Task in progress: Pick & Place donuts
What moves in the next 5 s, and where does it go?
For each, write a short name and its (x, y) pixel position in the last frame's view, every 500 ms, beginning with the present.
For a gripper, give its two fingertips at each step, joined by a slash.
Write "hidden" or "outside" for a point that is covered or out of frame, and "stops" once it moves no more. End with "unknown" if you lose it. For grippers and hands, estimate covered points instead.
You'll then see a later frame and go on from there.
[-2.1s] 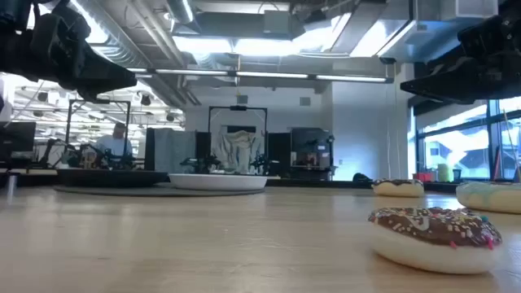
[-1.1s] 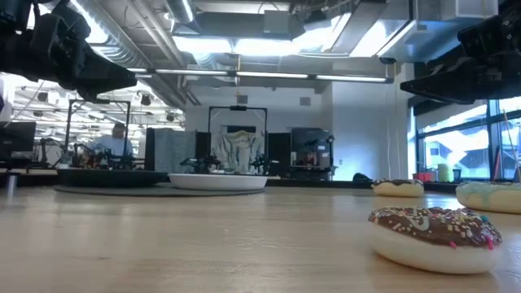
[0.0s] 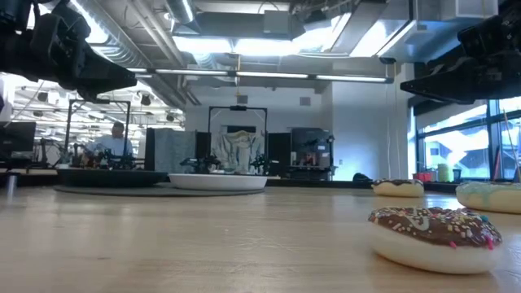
dark chocolate iced donut: (398, 188) (398, 188) (398, 188) (398, 188) (398, 188) (398, 188) (398, 188) (398, 188) (399, 188) (391, 180) (351, 145)
robot's right gripper: (406, 87)/(400, 88) (406, 87)/(400, 88) (406, 87)/(400, 88) (406, 87)/(400, 88) (407, 86)/(401, 88) (401, 78)/(397, 85) (397, 81)/(395, 92) (397, 130)/(409, 134) (391, 171)/(402, 171) (398, 184)/(405, 183) (396, 179)/(396, 179)

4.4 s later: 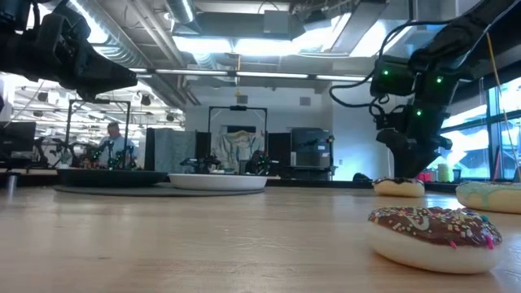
dark chocolate iced donut: (399, 187) (359, 152) (319, 116) (286, 134) (252, 152) (225, 166) (225, 166) (224, 168) (220, 177) stops
robot's right gripper: (398, 183)/(406, 182) (401, 184)/(402, 184) (318, 107)/(319, 107) (248, 115)/(248, 115) (229, 156)/(230, 156) (230, 158)/(231, 159) (229, 157)/(230, 158) (229, 157)/(231, 158) (228, 157)/(232, 158) (255, 123)/(258, 125) (314, 102)/(317, 103)

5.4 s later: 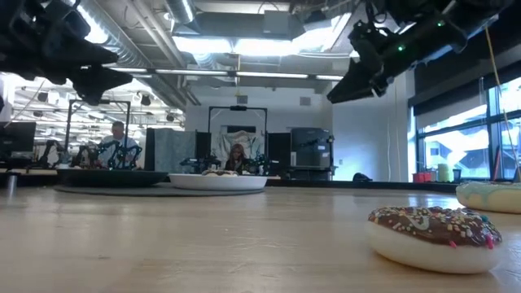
orange iced donut: hidden hidden hidden hidden hidden (86, 152) (104, 147) (116, 147) (115, 161) (115, 166) (116, 167)
robot's left gripper: (130, 80)/(116, 62) (89, 119)/(65, 104) (28, 127)/outside outside outside (39, 158)/(37, 157) (122, 123)/(122, 123) (121, 139)/(122, 140) (119, 160)/(120, 160) (115, 162)/(117, 163) (114, 162)/(119, 163)

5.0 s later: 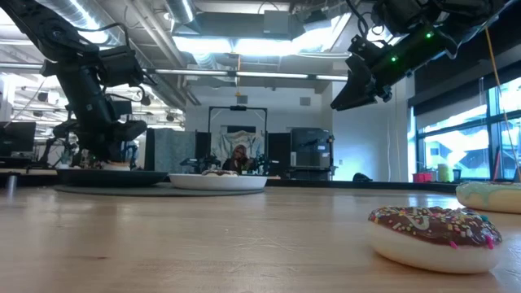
pink iced donut: hidden hidden hidden hidden hidden hidden hidden hidden (188, 98) (202, 131) (217, 164)
robot's left gripper: (114, 162)/(119, 163) (129, 145)/(138, 146) (174, 124)/(171, 116) (95, 142)/(59, 127) outside outside outside outside (199, 92)/(199, 89) (217, 140)/(218, 139) (214, 160)/(215, 159)

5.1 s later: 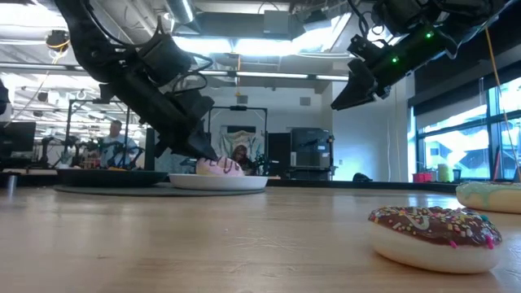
chocolate donut with colorful sprinkles: (435, 239) (435, 239) (435, 239) (435, 239) (435, 239) (435, 239) (433, 239) (371, 189) (294, 127) (269, 111) (258, 106)
robot's left gripper: (214, 160)/(215, 159) (213, 160)/(217, 158) (223, 141)/(228, 137) (240, 110)/(241, 103) (241, 107)/(240, 100) (240, 110)/(239, 103) (233, 123)/(233, 116) (233, 123)/(233, 116) (237, 106)/(235, 97) (239, 112)/(240, 106) (239, 105)/(243, 100)
robot's right gripper: (332, 108)/(336, 108) (329, 104)/(333, 105) (321, 85)/(321, 89) (335, 36)/(325, 48) (344, 102)/(326, 112) (401, 160)/(369, 167) (409, 192)/(375, 197) (400, 217)/(380, 217) (294, 121)/(292, 122) (265, 106)/(266, 106) (262, 105)/(263, 105)

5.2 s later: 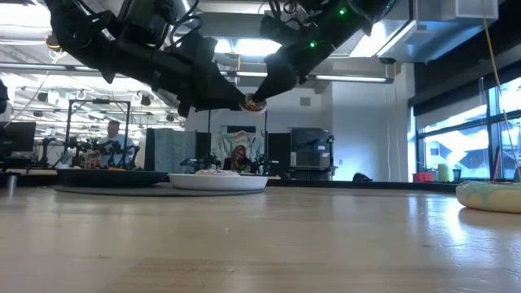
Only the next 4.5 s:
chocolate donut with colorful sprinkles: (253, 104) (250, 102) (248, 101) (248, 101) (245, 104) (203, 120) (137, 145) (128, 161) (126, 170) (126, 170)
robot's left gripper: (239, 103)/(243, 98) (239, 103)/(242, 99) (238, 105)/(243, 100) (239, 103)/(241, 100) (239, 102)/(240, 102) (187, 122)/(188, 122) (131, 140)/(131, 140) (129, 156)/(129, 156) (120, 166)/(121, 165) (127, 163)/(128, 162)
robot's right gripper: (256, 100)/(256, 99) (250, 95)/(250, 95) (249, 94)/(249, 93) (249, 94)/(249, 93) (250, 95)/(252, 94) (291, 89)/(294, 88) (297, 95)/(300, 95) stops

